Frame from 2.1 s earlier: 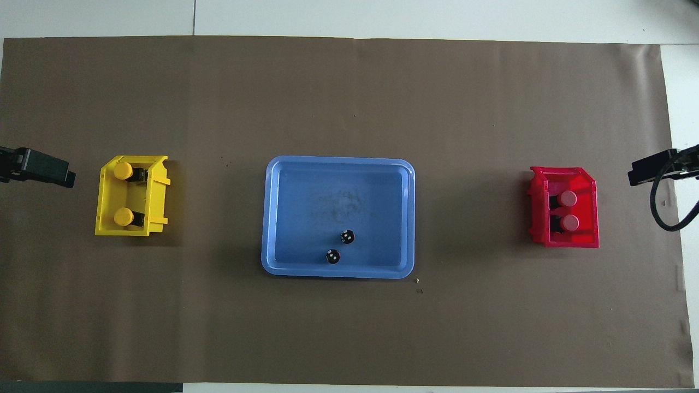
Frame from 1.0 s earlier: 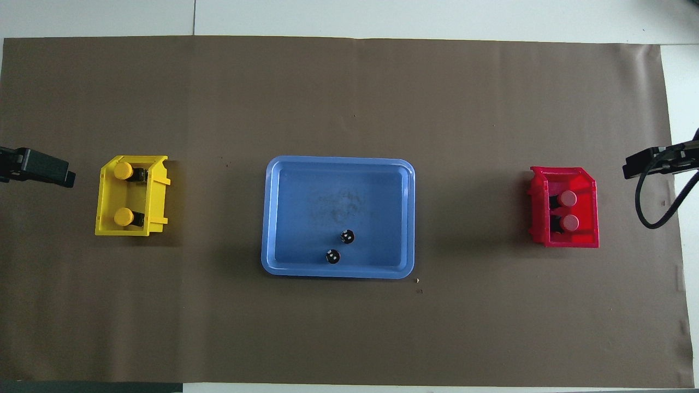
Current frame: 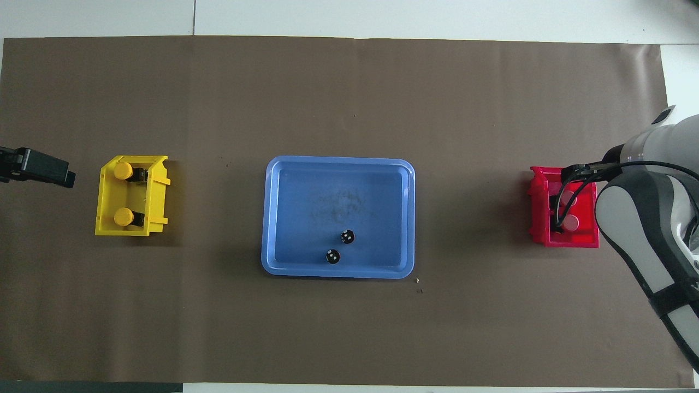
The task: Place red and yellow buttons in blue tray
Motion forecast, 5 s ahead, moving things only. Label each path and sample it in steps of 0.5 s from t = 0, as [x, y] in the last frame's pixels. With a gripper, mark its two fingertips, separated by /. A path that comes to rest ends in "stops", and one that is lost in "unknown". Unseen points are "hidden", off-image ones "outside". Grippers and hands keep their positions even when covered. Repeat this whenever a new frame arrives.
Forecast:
red push button: [564, 200] [564, 200] [564, 200] [564, 200] [564, 199] [566, 193] [483, 173] [390, 176] hidden hidden [349, 198]
robot's left gripper: [67, 179]/[6, 175] [66, 179]/[6, 175] [67, 179]/[6, 175] [67, 179]/[6, 175] [68, 182]/[9, 178] [81, 167]/[28, 167] [106, 169]/[70, 169] [134, 173]/[102, 174] [140, 173]/[108, 175] [137, 172]/[113, 174] [130, 176]/[112, 178]
robot's right gripper: [594, 175]/[564, 177] [581, 184]/[553, 186] [579, 189]/[551, 191] [582, 193]/[556, 195] [579, 196]/[557, 198] [583, 188]/[564, 190] [535, 142]/[513, 144] [366, 188]/[346, 186] [363, 195]/[345, 193] [365, 193]/[341, 191] [505, 153]/[456, 156]

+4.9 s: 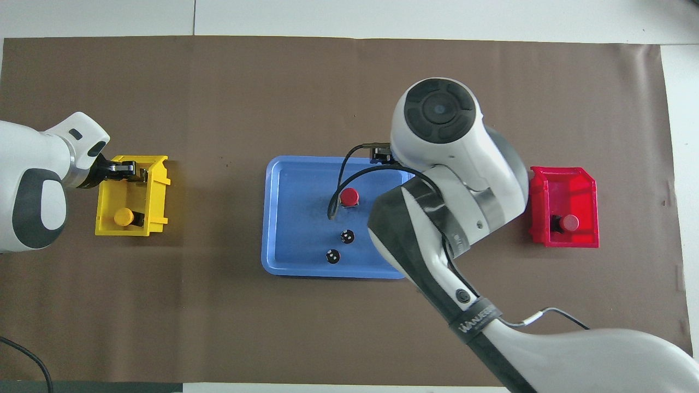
yellow push button: [130, 172] [109, 161] [254, 166] [313, 188] hidden [317, 198] stops
red push button: [565, 223] [565, 223] [565, 223] [565, 223] [565, 223] [565, 223] [561, 193] [433, 171] [397, 183] hidden [388, 196]
robot's left gripper: [134, 174]/[116, 175] [97, 158]/[76, 161] [257, 160]/[238, 164] [312, 187]/[295, 191] [325, 195]/[306, 200] [323, 183]/[287, 192] [177, 161]/[129, 164] [86, 179]/[30, 177] [116, 194]/[82, 194] [127, 201]/[97, 201] [134, 207]/[104, 207]
robot's right gripper: [438, 161]/[392, 160] [622, 187]/[575, 193] [602, 203]/[571, 207] [590, 207]/[561, 210] [584, 214]/[556, 216] [574, 218]/[555, 220] [586, 192]/[566, 195] [437, 163]/[417, 163] [407, 177]/[389, 175] [396, 192]/[379, 191] [418, 182]/[378, 179]

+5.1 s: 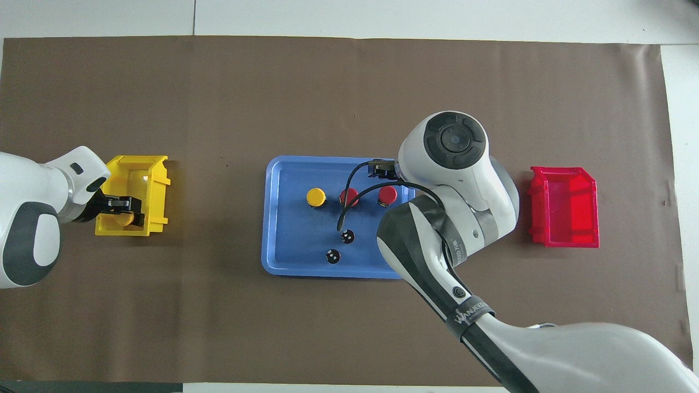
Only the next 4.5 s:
yellow push button: [129, 217] [129, 217] [129, 217] [140, 196] [227, 185] [277, 196] [284, 197] stops
robot's left gripper: [135, 208]/[105, 208] [137, 212]/[108, 212] [132, 212]/[115, 212] [106, 179]/[84, 180] [244, 176]/[224, 181] [281, 186]/[263, 190] [290, 189]/[273, 194] [293, 179]/[252, 189] [168, 171]/[112, 172] [46, 183]/outside
robot's right gripper: [427, 175]/[385, 173] [543, 147]/[488, 144] [633, 168]/[571, 171] [698, 168]/[637, 171] outside/[661, 172] outside/[649, 171] [687, 167]/[626, 171] [681, 171]/[621, 175] stops

